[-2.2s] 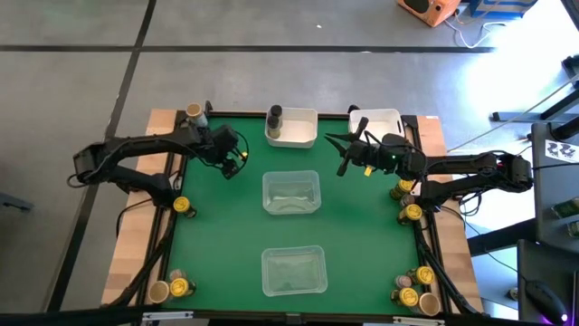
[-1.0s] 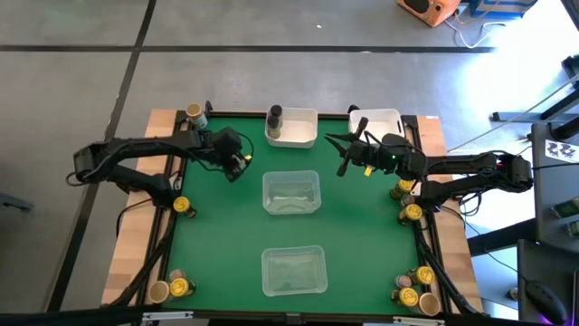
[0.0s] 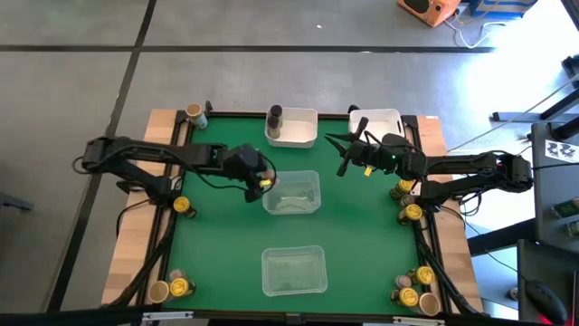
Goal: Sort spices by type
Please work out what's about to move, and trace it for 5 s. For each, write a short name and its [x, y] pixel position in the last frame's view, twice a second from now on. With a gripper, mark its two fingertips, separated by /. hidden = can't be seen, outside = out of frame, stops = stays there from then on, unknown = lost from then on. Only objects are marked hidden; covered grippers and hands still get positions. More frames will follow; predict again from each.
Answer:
small pink-capped spice bottle: [271, 181] [279, 190] hidden hidden [276, 190] stops
robot's left gripper: [268, 172]/[269, 180] [276, 181]/[277, 189] [277, 183]/[277, 191] [274, 177]/[274, 190] [273, 164]/[273, 179] [269, 150]/[270, 166] [266, 158]/[266, 174] [262, 162]/[261, 176] stops
robot's right gripper: [324, 136]/[325, 134] [324, 136]/[325, 134] [324, 136]/[325, 134] [325, 134]/[326, 132] [335, 137]/[340, 129] [365, 166]/[376, 151] [384, 202]/[397, 195] [399, 202]/[403, 199] [408, 201]/[409, 201] stops

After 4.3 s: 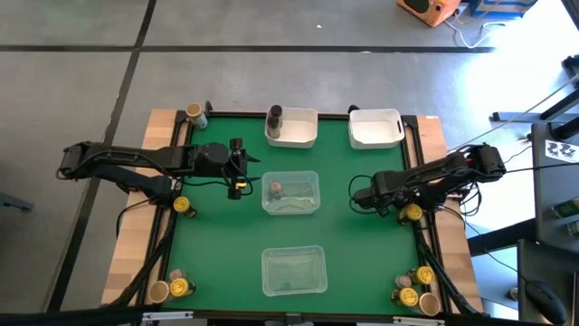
robot's right gripper: [409, 200]/[409, 200] [410, 198]/[411, 198] [408, 199]/[409, 198] [401, 200]/[402, 199] [407, 197]/[408, 197] [410, 199]/[411, 198] [412, 199]/[412, 199] [408, 201]/[408, 200] [381, 201]/[382, 201] [365, 198]/[366, 197] [361, 202]/[367, 196]

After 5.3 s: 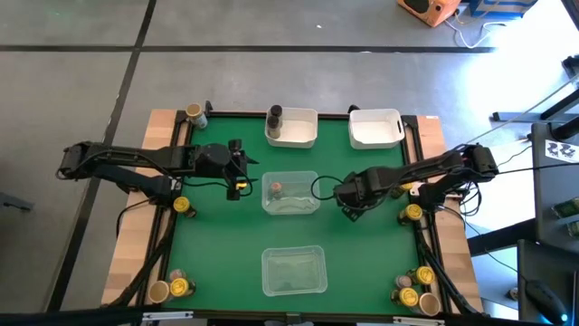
robot's right gripper: [357, 207]/[369, 195] [358, 208]/[368, 198] [359, 205]/[365, 198] [346, 202]/[352, 194] [330, 193]/[335, 184] [302, 194]/[304, 184] [304, 191]/[306, 181] [305, 191]/[307, 182] [304, 194]/[308, 179] [307, 180]/[313, 163] [311, 183]/[316, 166]

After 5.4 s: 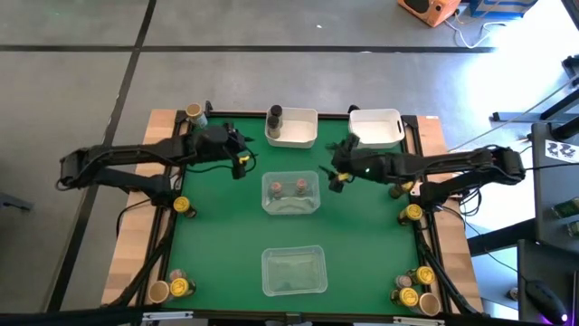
white shaker with tan lid: [197, 116] [197, 116] [197, 116] [197, 116] [197, 116] [197, 116] [197, 116] [197, 117] [198, 118] [199, 121] [211, 131]
robot's left gripper: [255, 140]/[258, 153] [247, 105]/[256, 119] [215, 80]/[230, 92] [200, 93]/[214, 102] [195, 102]/[208, 111] [192, 102]/[206, 111] [193, 104]/[206, 113] [195, 107]/[207, 116] [196, 111]/[208, 120] [200, 116]/[210, 127] [212, 125]/[220, 138]
robot's right gripper: [318, 164]/[325, 147] [317, 121]/[327, 104] [318, 122]/[328, 105] [319, 126]/[328, 109] stops

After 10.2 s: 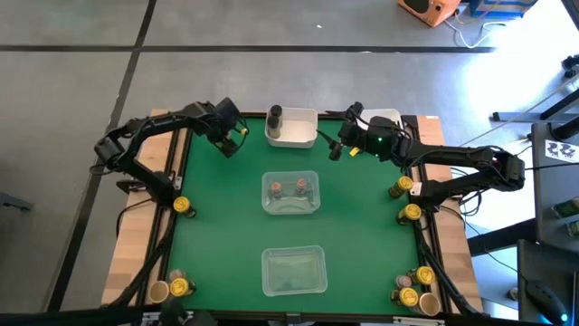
white shaker with tan lid: hidden hidden [252, 145] [265, 152] [272, 156] [277, 155] [280, 154] [280, 155] [280, 151] [283, 143] [285, 140]
robot's left gripper: [218, 135]/[228, 147] [231, 142]/[236, 152] [244, 140]/[250, 149] [255, 146]/[260, 155] [261, 146]/[264, 156] [266, 150]/[267, 160] [268, 149]/[270, 165] [271, 151]/[273, 166] [270, 148]/[272, 161] [274, 145]/[276, 159] [287, 140]/[285, 158]
robot's right gripper: [317, 129]/[326, 112] [317, 129]/[326, 111] [316, 129]/[325, 111] [316, 129]/[325, 112] [316, 130]/[324, 112] [315, 130]/[324, 112] [314, 130]/[323, 112] [314, 130]/[323, 112] [314, 127]/[323, 109] [307, 143]/[311, 124] [302, 143]/[306, 125]

